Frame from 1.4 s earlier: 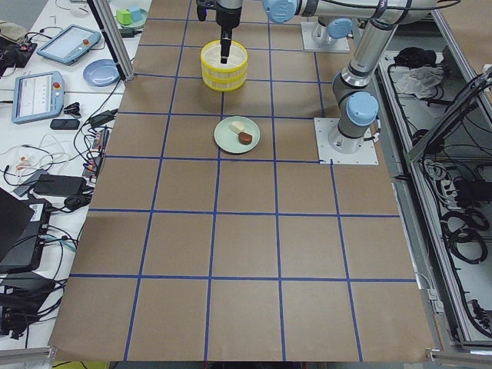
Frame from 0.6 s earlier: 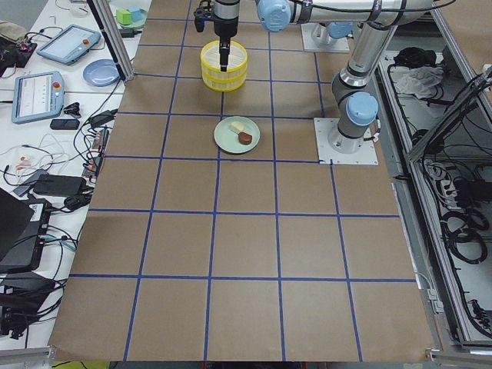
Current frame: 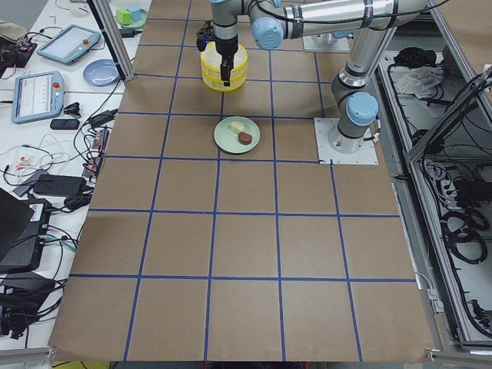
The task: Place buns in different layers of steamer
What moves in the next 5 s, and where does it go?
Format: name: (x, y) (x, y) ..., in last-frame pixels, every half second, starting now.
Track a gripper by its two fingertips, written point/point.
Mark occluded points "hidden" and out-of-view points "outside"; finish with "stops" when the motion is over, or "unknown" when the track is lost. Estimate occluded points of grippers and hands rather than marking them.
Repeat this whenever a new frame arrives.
white bun: (237, 127) (237, 127) (237, 127) (236, 126) (232, 120) (228, 115) hidden hidden hidden hidden hidden
yellow steamer layer: (224, 60) (224, 56) (225, 52) (226, 46) (228, 26) (231, 11) (231, 10) (232, 10) (232, 10) (232, 17) (226, 40)
robot's left gripper: (228, 86)/(231, 71) (228, 107)/(235, 91) (231, 124)/(240, 108) (234, 129)/(241, 117) (237, 126)/(238, 124) (225, 108)/(226, 106) (218, 72)/(218, 71) (220, 58)/(220, 57) (221, 60)/(220, 51) (217, 72)/(214, 55) (217, 107)/(221, 91)
robot's right gripper: (232, 31)/(233, 21) (228, 53)/(228, 44) (227, 50)/(228, 47) (228, 35)/(228, 34) (228, 13)/(228, 12) outside outside outside outside (230, 10)/(230, 8) (224, 32)/(224, 30)

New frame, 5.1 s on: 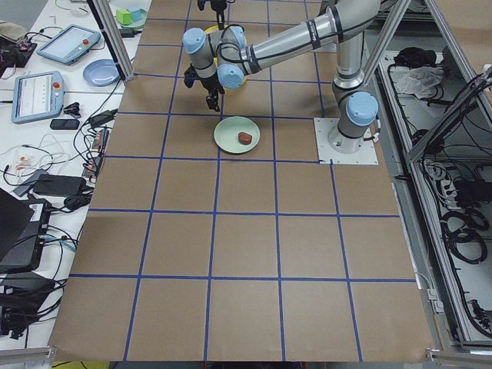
brown bun: (245, 138) (245, 138) (245, 138) (245, 138) (239, 121) (228, 94) (225, 70) (223, 51) (224, 47) hidden hidden
yellow steamer layer: (225, 44) (225, 49) (225, 55) stops
robot's left gripper: (219, 113)/(224, 96) (236, 135)/(242, 119) (241, 142)/(247, 126) (245, 140)/(246, 135) (235, 128)/(236, 127) (226, 96)/(226, 94) (226, 64)/(225, 63) (225, 51)/(225, 49) (228, 47)/(227, 46) (222, 44)/(221, 43) (221, 52)/(218, 44)
robot's right gripper: (223, 35)/(223, 34) (223, 44)/(223, 43) (226, 46)/(226, 45) (227, 46)/(227, 45) (227, 48)/(227, 41) (225, 45)/(225, 36) (224, 37)/(224, 36) (224, 36)/(224, 36) (224, 24)/(225, 17) outside outside

